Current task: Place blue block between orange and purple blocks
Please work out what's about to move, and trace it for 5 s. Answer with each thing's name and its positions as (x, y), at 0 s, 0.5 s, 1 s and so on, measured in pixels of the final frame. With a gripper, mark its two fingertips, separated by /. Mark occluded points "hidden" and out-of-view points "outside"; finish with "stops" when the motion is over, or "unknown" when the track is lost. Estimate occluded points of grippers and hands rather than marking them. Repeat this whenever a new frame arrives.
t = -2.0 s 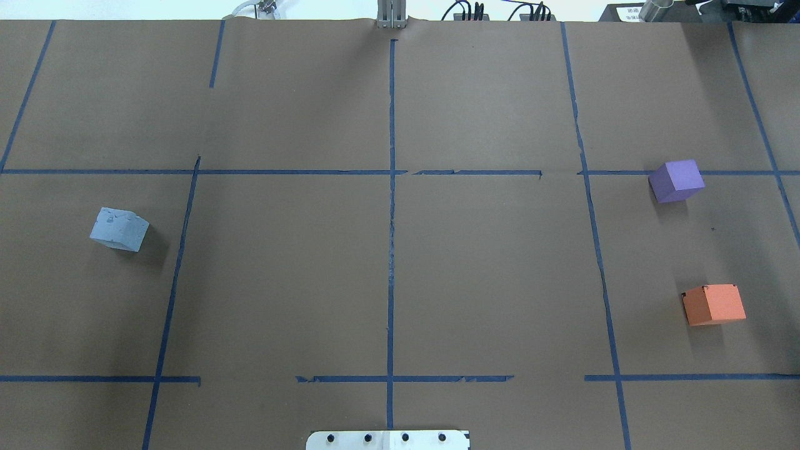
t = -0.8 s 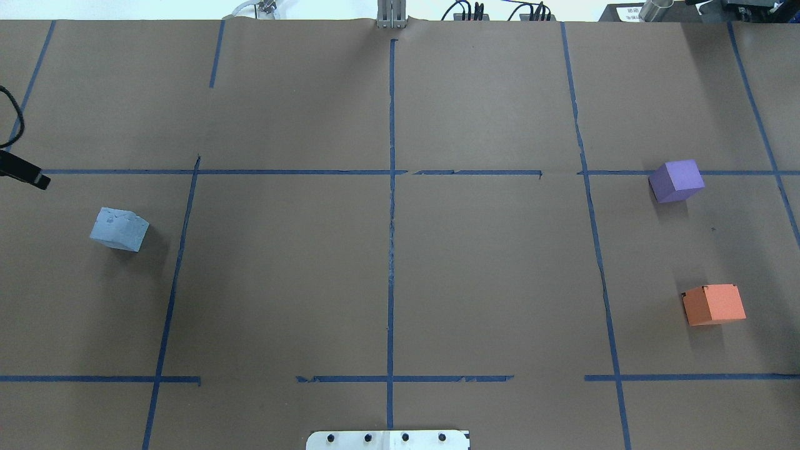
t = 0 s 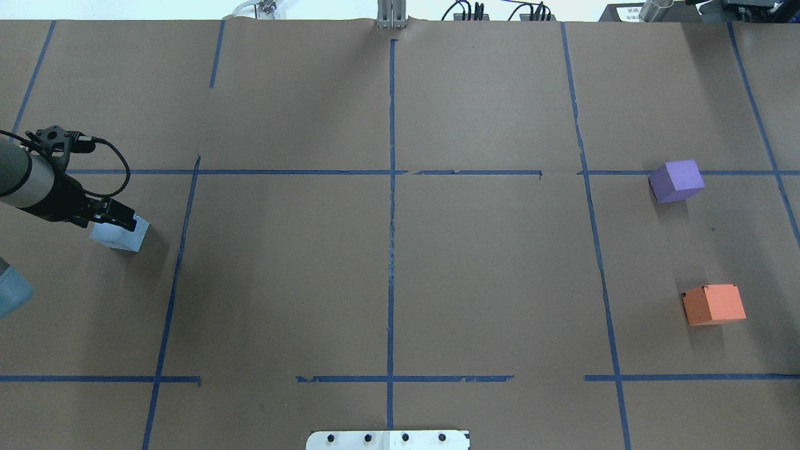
light blue block: (120, 229) (122, 230) (141, 221) (221, 204) (330, 215) (373, 233) (379, 238) stops
robot's left gripper: (89, 221)/(133, 225) (106, 235)/(149, 240) (125, 229)/(154, 234) (206, 195)/(235, 197) (323, 224)/(351, 223) (367, 244)/(395, 243) (350, 227)/(396, 225) (245, 161)/(294, 164) (52, 110)/(101, 123) outside outside
robot's right gripper: outside outside outside outside outside outside outside outside (787, 174)/outside (645, 158)/(692, 149) (499, 194)/(550, 188)

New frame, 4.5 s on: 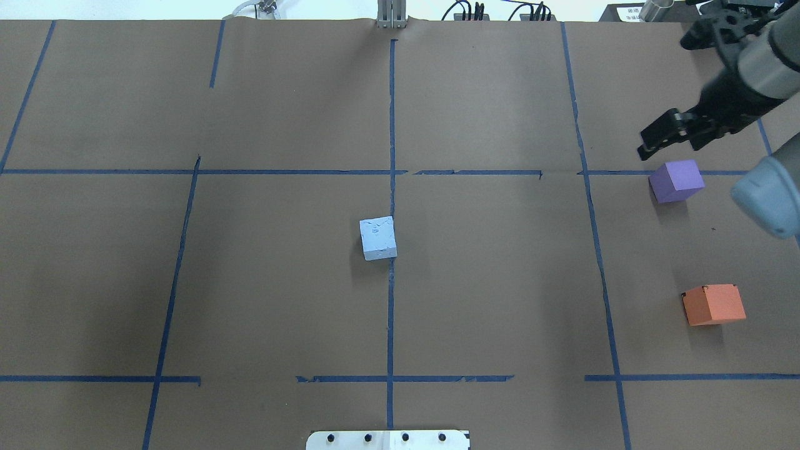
light blue block: (378, 238) (378, 238) (378, 238) (378, 238) (378, 238) (379, 238) (379, 236) (404, 222) (506, 211) (620, 213) (682, 235)
robot's right gripper: (639, 158)/(686, 149) (492, 196)/(544, 190) (387, 213)/(438, 211) (351, 220)/(400, 216) (354, 234)/(401, 229) (362, 249)/(407, 242) (362, 246)/(394, 242) (396, 212)/(424, 210) (528, 207)/(556, 204) (633, 229)/(662, 228) (677, 245)/(706, 245)

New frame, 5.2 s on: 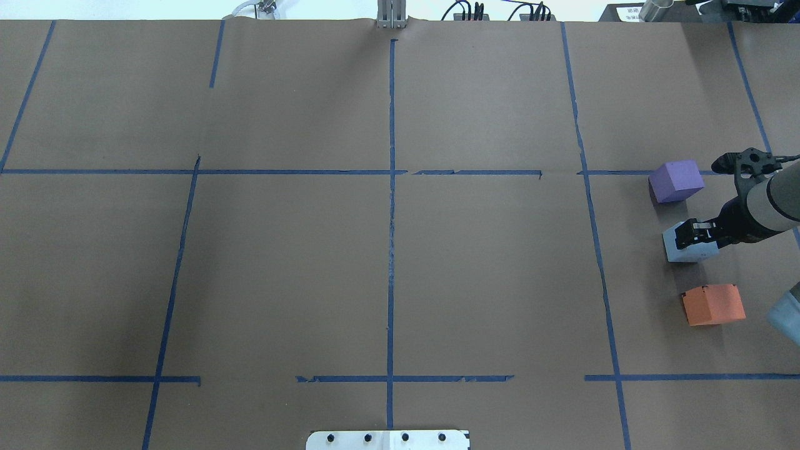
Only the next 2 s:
robot's right gripper: (676, 246)/(708, 245) (696, 222)/(739, 225) outside outside outside

